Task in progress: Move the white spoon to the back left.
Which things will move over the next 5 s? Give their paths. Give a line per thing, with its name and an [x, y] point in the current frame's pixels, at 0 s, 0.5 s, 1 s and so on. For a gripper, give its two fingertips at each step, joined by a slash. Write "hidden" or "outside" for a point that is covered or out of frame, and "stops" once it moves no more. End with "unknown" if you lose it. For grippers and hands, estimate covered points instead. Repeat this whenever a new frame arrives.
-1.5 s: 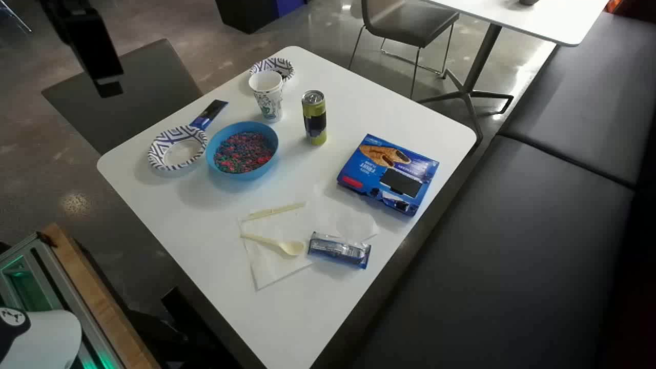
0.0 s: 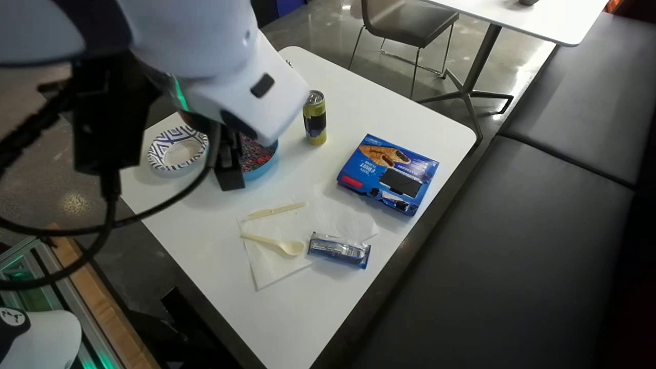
white plastic spoon: [275, 244] [275, 244] [275, 244] [275, 244] [275, 244] [275, 244] [277, 244] [272, 239] [255, 212] [228, 148] [206, 93]
gripper: [235, 178]/[226, 125] [274, 209]/[276, 165] [276, 212]/[278, 169] [274, 231]/[280, 190] [268, 247]/[277, 212] [274, 247]/[281, 228] [275, 254]/[281, 235] [275, 244]/[277, 238] [253, 222]/[256, 216] [217, 145]/[221, 139] [208, 95]/[211, 90]

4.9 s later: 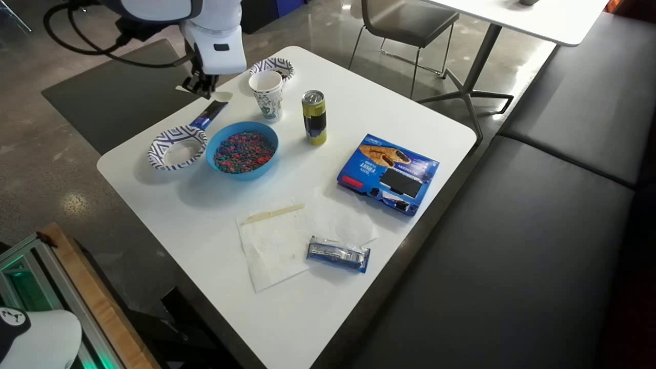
white plastic spoon: [205, 93] [212, 93] [218, 93] [220, 93] [225, 91] [230, 89] [237, 89] [244, 92] [249, 95] stops
gripper: [206, 98]/[210, 93] [221, 87]/[225, 83] [218, 95]/[222, 92] [221, 95]/[225, 91] [218, 95]/[222, 92] [222, 88]/[227, 85] [242, 89]/[246, 86] [249, 92]/[253, 89] [248, 94]/[255, 89] [231, 89]/[247, 72] [206, 86]/[224, 69]

